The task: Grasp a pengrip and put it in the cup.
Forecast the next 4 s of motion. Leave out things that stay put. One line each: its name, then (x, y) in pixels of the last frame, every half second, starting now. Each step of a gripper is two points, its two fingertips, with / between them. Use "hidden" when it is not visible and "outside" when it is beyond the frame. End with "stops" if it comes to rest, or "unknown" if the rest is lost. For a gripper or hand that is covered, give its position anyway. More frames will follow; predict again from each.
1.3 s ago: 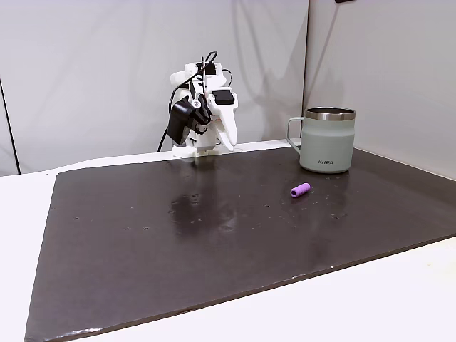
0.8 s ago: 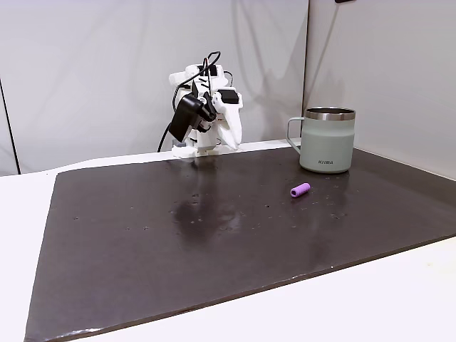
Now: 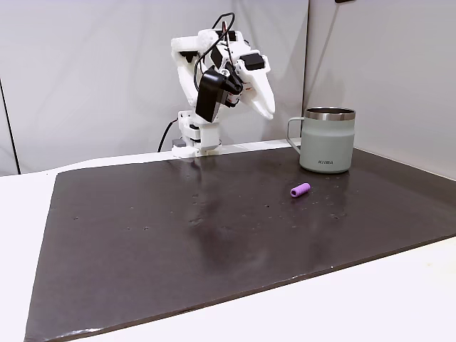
purple pen grip: (300, 190) (300, 190) (300, 190) (300, 190) (299, 187) (299, 137) (308, 122) (319, 115) (328, 110)
white robot gripper: (273, 113)/(271, 119) (277, 155)/(272, 156) (291, 191)/(279, 185) (306, 199)/(291, 190) (299, 192)/(294, 188) (298, 142)/(294, 138) (311, 120)/(302, 119) (327, 105)/(313, 108) (340, 93)/(321, 98)

